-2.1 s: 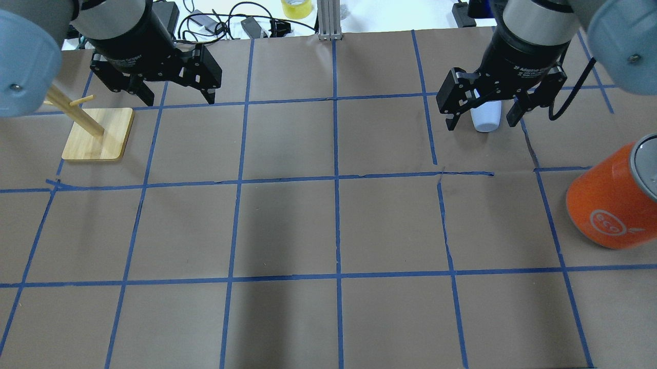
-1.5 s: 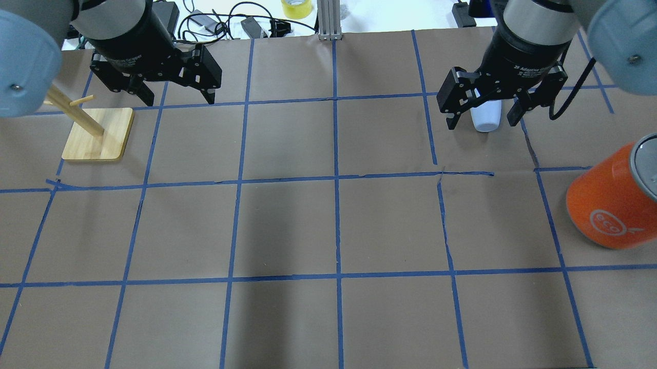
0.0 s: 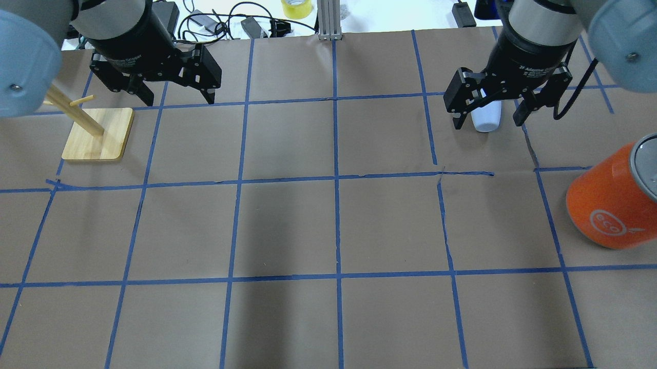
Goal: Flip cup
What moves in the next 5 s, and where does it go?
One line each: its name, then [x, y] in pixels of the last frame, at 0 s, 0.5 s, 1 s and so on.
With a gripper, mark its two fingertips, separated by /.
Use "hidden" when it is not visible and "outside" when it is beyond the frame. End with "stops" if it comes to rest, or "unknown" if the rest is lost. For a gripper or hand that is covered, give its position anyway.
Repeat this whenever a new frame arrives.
pale blue cup: [485, 109] [485, 109] [485, 109] [485, 109] [485, 109] [485, 106] [485, 98] [431, 91] [366, 97] [336, 118] [306, 138]
robot's right gripper: [458, 124]/[514, 121] [488, 99]/[538, 101] [479, 102]/[521, 104] [471, 108]/[508, 111] [472, 112]/[507, 115] [469, 112]/[503, 115] [470, 105]/[497, 105] [416, 104]/[441, 95] [359, 116]/[375, 94] [324, 138]/[328, 111] [302, 158]/[302, 131]

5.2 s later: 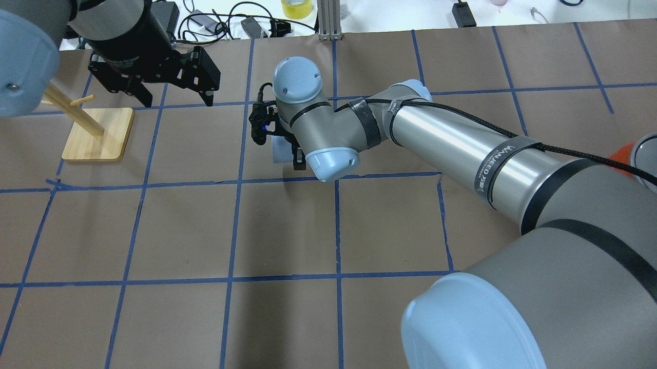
pale blue cup: [294, 147] [294, 154] [292, 160] stops
robot's left gripper: [153, 103]/[208, 101] [154, 104]/[209, 102] [154, 104]/[210, 102] [154, 104]/[210, 102] [156, 110]/[211, 108] [162, 121]/[210, 113] [188, 130]/[219, 116] [224, 148]/[245, 131] [243, 154]/[259, 137] [264, 157]/[277, 140] [276, 162]/[288, 145]
robot's right gripper: [301, 162]/[302, 136] [303, 169]/[301, 143] [300, 175]/[298, 149] [297, 172]/[295, 139] [329, 153]/[338, 117] [415, 132]/[450, 106] [459, 116]/[510, 107] [449, 127]/[504, 123] [457, 128]/[513, 125] [464, 120]/[520, 120] [467, 120]/[523, 121]

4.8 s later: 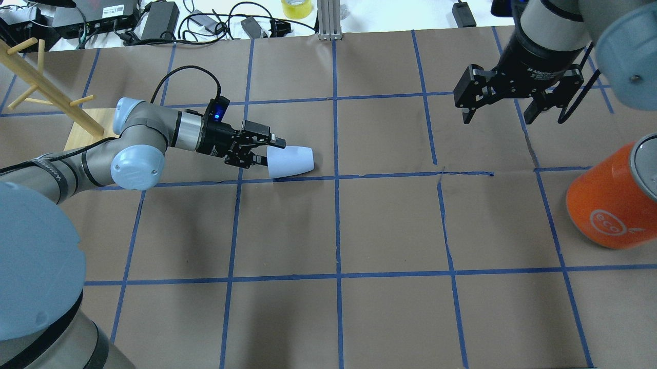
pale blue cup: [289, 162] [291, 161] [295, 157] [267, 145] [231, 132] [206, 123] [200, 122] stops
robot's left gripper: [272, 161]/[285, 144] [283, 158]/[292, 143] [291, 148]/[292, 146] [287, 142]/[288, 141] [244, 130]/[246, 129] [211, 117]/[213, 117] [200, 119]/[202, 119] [201, 124]/[202, 124] [193, 121]/[208, 124] [171, 107]/[208, 114] [144, 98]/[190, 105]

